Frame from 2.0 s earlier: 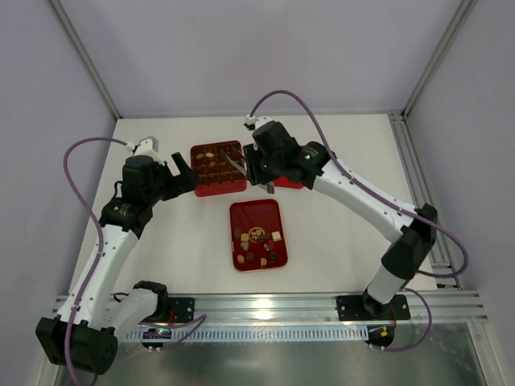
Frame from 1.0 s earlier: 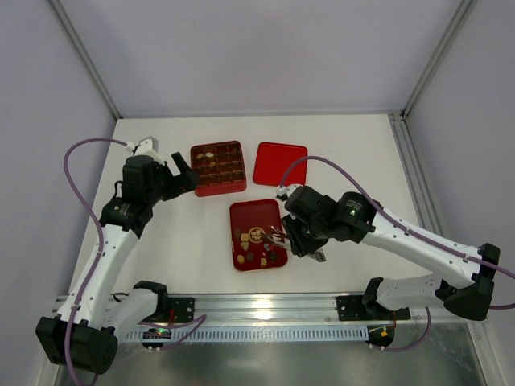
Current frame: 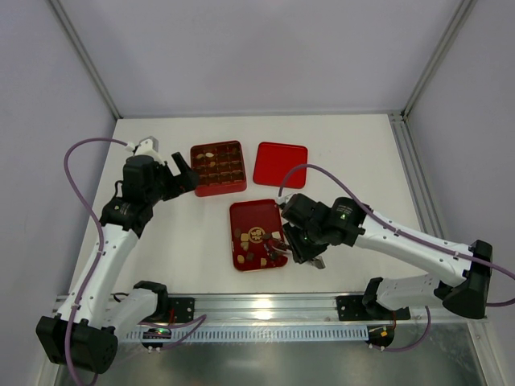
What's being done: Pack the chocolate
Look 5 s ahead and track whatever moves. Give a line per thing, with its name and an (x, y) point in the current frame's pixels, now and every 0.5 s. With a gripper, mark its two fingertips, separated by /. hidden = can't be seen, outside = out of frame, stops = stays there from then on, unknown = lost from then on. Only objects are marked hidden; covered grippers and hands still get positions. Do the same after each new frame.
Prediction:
metal tongs: (296, 253) (293, 253) (291, 253) (291, 251) (292, 248) (289, 239) (272, 210) (248, 177) (237, 165) stops
small brown chocolate: (270, 245) (270, 245) (270, 245) (269, 242) (271, 238) (267, 227) (252, 198) (232, 165) (221, 152) stops
robot's right gripper: (295, 260)/(303, 255) (294, 259)/(302, 254) (293, 259)/(301, 254) (294, 258)/(300, 255) (292, 252)/(298, 249) (289, 244)/(294, 241) (272, 216)/(277, 213) (249, 178)/(254, 176) (236, 171)/(241, 169) stops

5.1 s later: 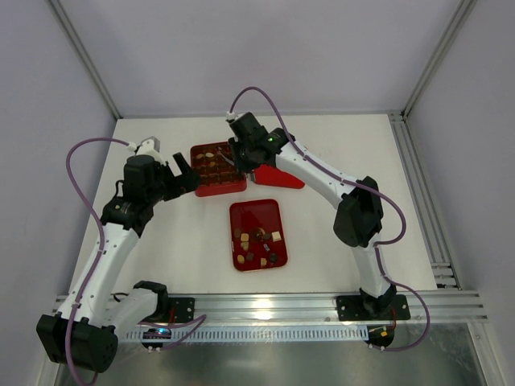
metal tongs: (236, 163) (236, 163) (236, 163) (236, 163) (292, 153) (342, 161) (348, 171) (348, 175) stops
robot's left gripper: (174, 184)/(199, 176) (174, 184)/(199, 176) (174, 184)/(199, 176) (174, 184)/(199, 176) (174, 184)/(199, 176) (175, 184)/(200, 176) (176, 183)/(200, 175) (176, 183)/(200, 175) (176, 183)/(200, 175) (177, 183)/(201, 175) (187, 185)/(210, 178)
robot's right gripper: (236, 169)/(241, 167) (236, 169)/(241, 168) (235, 170)/(241, 168) (234, 170)/(242, 167) (286, 156)/(293, 157) (341, 170)/(349, 173) (341, 177)/(351, 182) (338, 181)/(352, 188) (336, 184)/(353, 192) (336, 165)/(354, 173) (308, 156)/(317, 159)

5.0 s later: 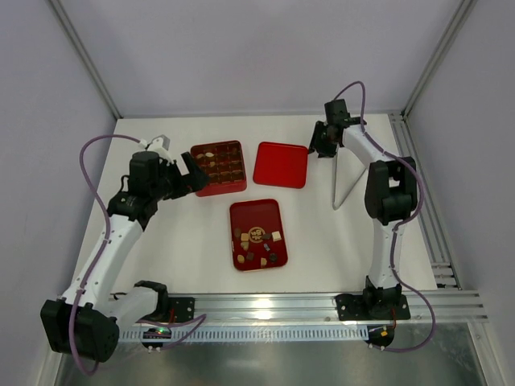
red square lid: (280, 165) (280, 165) (281, 165) (282, 164) (286, 158) (289, 153) (289, 153) (289, 159) (287, 161) (277, 161) (269, 166)
robot's left gripper: (185, 184)/(208, 177) (199, 185)/(220, 179) (210, 184)/(230, 177) (235, 166)/(255, 159) (246, 157)/(266, 150) (253, 159)/(271, 152) (260, 158)/(276, 149) (276, 159)/(278, 157) (276, 162)/(277, 161) (257, 158)/(258, 157) (253, 166)/(253, 165)
robot's right gripper: (308, 152)/(318, 155) (303, 161)/(312, 164) (306, 167)/(309, 168) (307, 167)/(307, 167) (313, 157)/(313, 157) (315, 156)/(315, 156) (316, 151)/(316, 151) (316, 163)/(316, 163) (309, 160)/(316, 162) (265, 187)/(279, 176) (262, 195)/(274, 179)

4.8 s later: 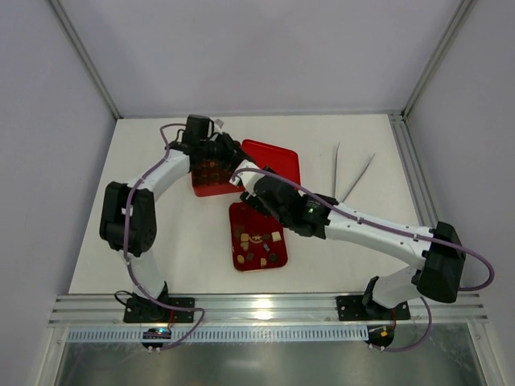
red square lid: (270, 164) (267, 167) (263, 170) (270, 162) (269, 158) (259, 132) (224, 143) (215, 149) (216, 154) (217, 156) (217, 159)
robot's left gripper: (254, 163)/(255, 162) (252, 169)/(252, 168) (249, 167)/(249, 166) (241, 173)/(253, 158) (219, 154)/(230, 136) (178, 136)/(192, 119) (176, 151)/(192, 135) (175, 163)/(192, 148) (178, 169)/(194, 154) (183, 173)/(199, 158) (187, 173)/(202, 159)
robot's right gripper: (261, 196)/(273, 181) (265, 190)/(272, 178) (265, 186)/(265, 184) (269, 177)/(270, 175) (268, 173)/(269, 171) (249, 125)/(251, 124) (226, 141)/(227, 142) (225, 144)/(225, 145) (225, 149)/(225, 150) (226, 150)/(226, 151) (227, 154)/(227, 155)

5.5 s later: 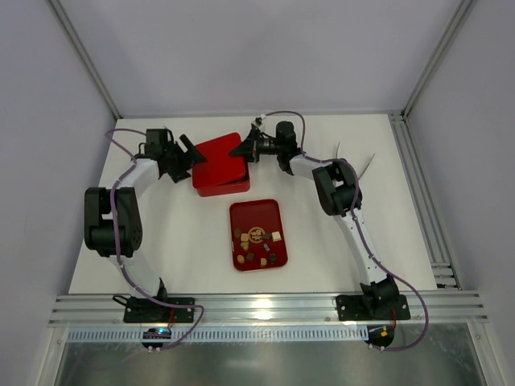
robot's right gripper: (229, 155)/(229, 156) (236, 157)/(236, 160) (243, 158)/(244, 161) (248, 157)/(248, 162) (252, 158)/(253, 163) (255, 164)/(259, 171) (254, 168)/(260, 174) (253, 164)/(261, 170) (245, 168)/(255, 173) (245, 172)/(255, 175) (248, 171)/(255, 173)

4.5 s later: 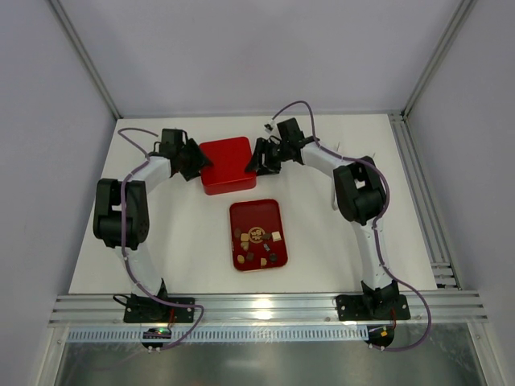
red square lid: (228, 161) (227, 160) (225, 160) (226, 162) (228, 162) (230, 162) (233, 161) (237, 161) (240, 163) (244, 166) (243, 167)
red compartment box: (229, 166) (227, 166) (226, 166) (226, 166) (227, 166) (230, 166) (233, 166) (237, 166) (240, 169) (244, 172) (244, 173)
robot's left gripper: (201, 174)/(212, 165) (201, 174)/(212, 165) (201, 170)/(213, 161) (200, 169)/(216, 160) (200, 169)/(217, 161) (205, 169)/(221, 162) (209, 169)/(225, 162) (213, 170)/(230, 164) (215, 173)/(233, 167) (219, 181)/(237, 174) (205, 179)/(221, 167)
robot's right gripper: (245, 172)/(255, 175) (248, 171)/(255, 173) (246, 174)/(252, 174) (246, 176)/(257, 178) (253, 153)/(264, 158) (253, 150)/(259, 153) (256, 148)/(260, 150) (256, 146)/(261, 148) (256, 147)/(262, 149) (253, 150)/(264, 152) (251, 150)/(263, 152)

